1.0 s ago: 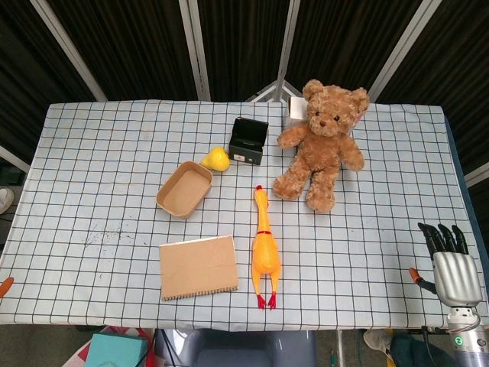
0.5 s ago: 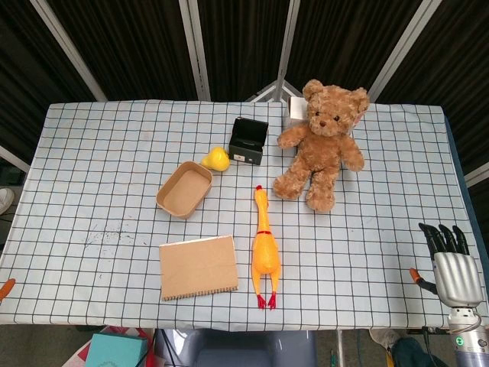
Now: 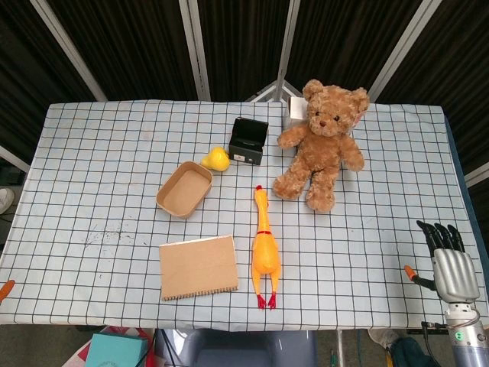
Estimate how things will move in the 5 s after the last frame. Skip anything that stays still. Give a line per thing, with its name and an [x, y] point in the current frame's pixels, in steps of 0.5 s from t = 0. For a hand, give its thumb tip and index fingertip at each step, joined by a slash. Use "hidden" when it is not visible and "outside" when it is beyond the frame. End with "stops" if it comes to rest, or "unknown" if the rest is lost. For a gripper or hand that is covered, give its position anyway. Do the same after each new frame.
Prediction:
right robot hand: [406, 267]/[417, 222] [390, 223]/[409, 188] [371, 186]/[391, 162] [356, 173]/[376, 153] [346, 171]/[364, 153] [346, 168]/[362, 155] [349, 167]/[361, 155] [356, 163]/[367, 157] stops
left robot hand: [13, 281]/[0, 238] [6, 279]/[0, 236] [8, 276]/[0, 233] [9, 274]/[0, 230] [11, 272]/[0, 229] stops

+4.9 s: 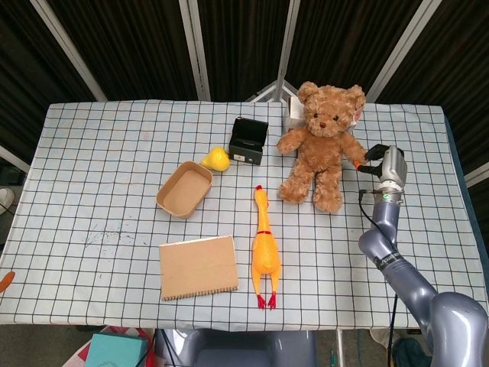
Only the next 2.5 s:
right robot hand: [355, 162]/[365, 157] [355, 166]/[365, 161] [352, 165]/[361, 156] [355, 178]/[374, 152] [380, 219]/[397, 185] [409, 252]/[416, 209]
left robot hand: [14, 273]/[0, 229] [13, 273]/[0, 229] [13, 273]/[0, 229] [12, 273]/[0, 230] [9, 275]/[0, 232] [3, 276]/[0, 232]

